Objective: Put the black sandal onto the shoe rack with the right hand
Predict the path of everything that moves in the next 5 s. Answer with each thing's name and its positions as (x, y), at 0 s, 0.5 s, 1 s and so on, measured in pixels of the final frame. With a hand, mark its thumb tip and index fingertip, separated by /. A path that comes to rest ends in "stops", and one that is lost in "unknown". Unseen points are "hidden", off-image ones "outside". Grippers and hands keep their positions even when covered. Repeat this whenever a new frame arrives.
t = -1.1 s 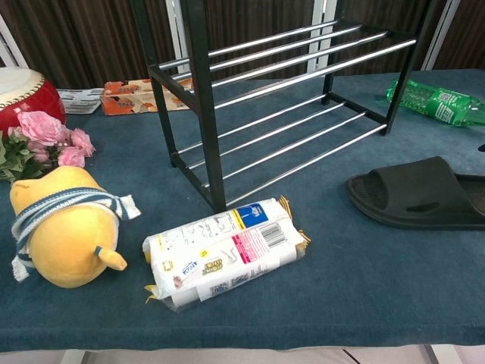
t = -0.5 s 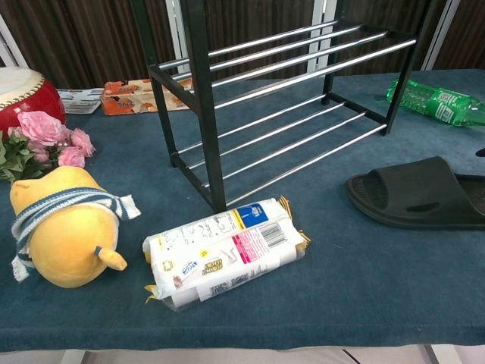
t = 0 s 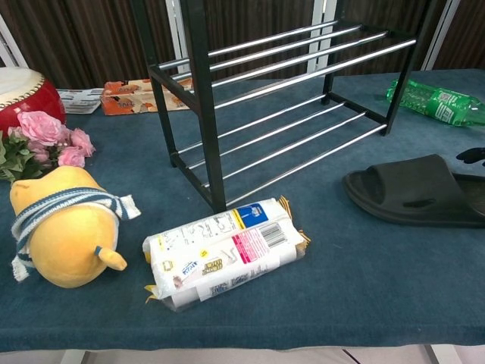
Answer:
black sandal: (439, 193) (429, 171) (429, 118) (415, 47) (369, 29) (352, 14) (335, 21) (327, 25) (323, 32) stops
black metal shoe rack: (273, 83) (273, 83) (273, 83) (273, 83) (273, 83) (273, 83) (263, 83) stops
black robot hand: (483, 199)/(457, 158) (471, 199)/(451, 161) (483, 148)/(462, 115) (467, 82)/(440, 42) (398, 60)/(403, 24) (371, 41)/(383, 9) (352, 46)/(367, 16) (350, 46)/(369, 18) (365, 46)/(391, 14) (417, 61)/(462, 11) outside

